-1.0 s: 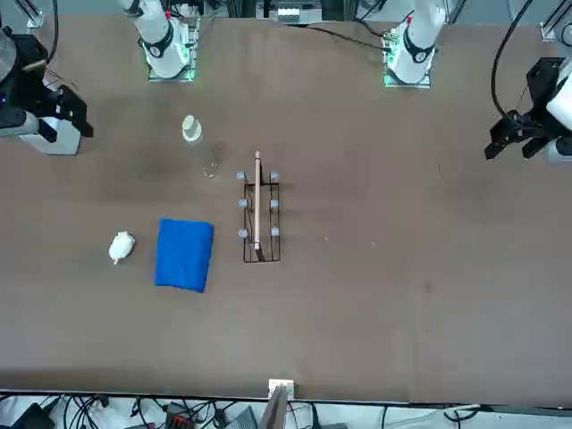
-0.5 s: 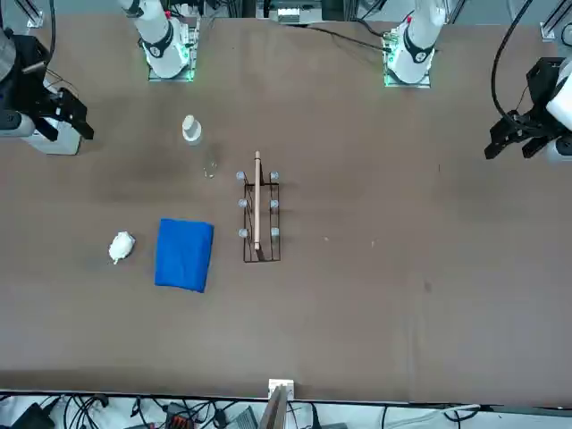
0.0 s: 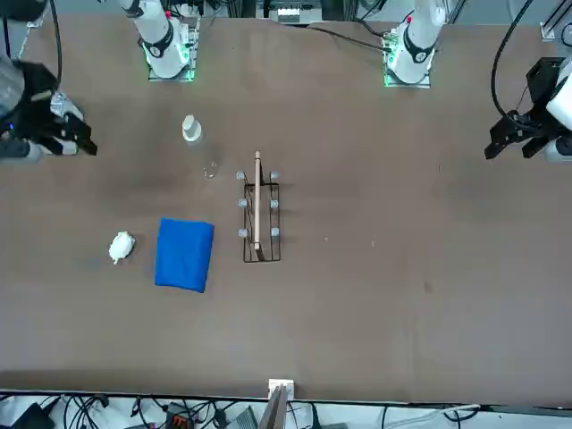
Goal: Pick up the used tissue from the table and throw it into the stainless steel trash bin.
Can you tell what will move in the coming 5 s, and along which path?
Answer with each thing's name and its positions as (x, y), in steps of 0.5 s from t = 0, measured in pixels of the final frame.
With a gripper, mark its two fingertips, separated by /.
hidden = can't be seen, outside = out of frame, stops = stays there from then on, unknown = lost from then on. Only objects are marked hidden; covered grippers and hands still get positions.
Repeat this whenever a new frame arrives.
crumpled white tissue: (122, 247) (122, 247) (122, 247) (122, 247) (122, 247) (122, 247) (122, 247) (122, 248) (98, 217) (74, 187) (47, 152)
left gripper: (95, 154)/(60, 153) (99, 191)/(68, 189) (115, 234)/(88, 232) (124, 251)/(99, 248) (134, 250)/(112, 248) (135, 246)/(114, 245) (134, 246)/(117, 244) (133, 245)/(120, 244) (110, 214)/(96, 213) (86, 182)/(72, 182) (59, 145)/(42, 146)

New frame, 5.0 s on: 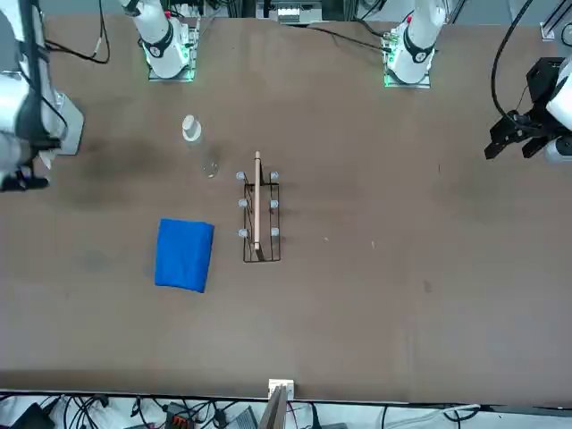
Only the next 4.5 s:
crumpled white tissue: (47, 152) (47, 139) (47, 125) (50, 114) hidden hidden hidden hidden hidden hidden
left gripper: (59, 145)/(42, 146) (55, 133)/(39, 134) (52, 122)/(36, 123) (46, 114)/(27, 116) (18, 121)/(0, 125) (9, 146)/(0, 150) (55, 163)/(20, 165) (68, 150)/(31, 156) (74, 142)/(37, 148) (81, 133)/(42, 140)

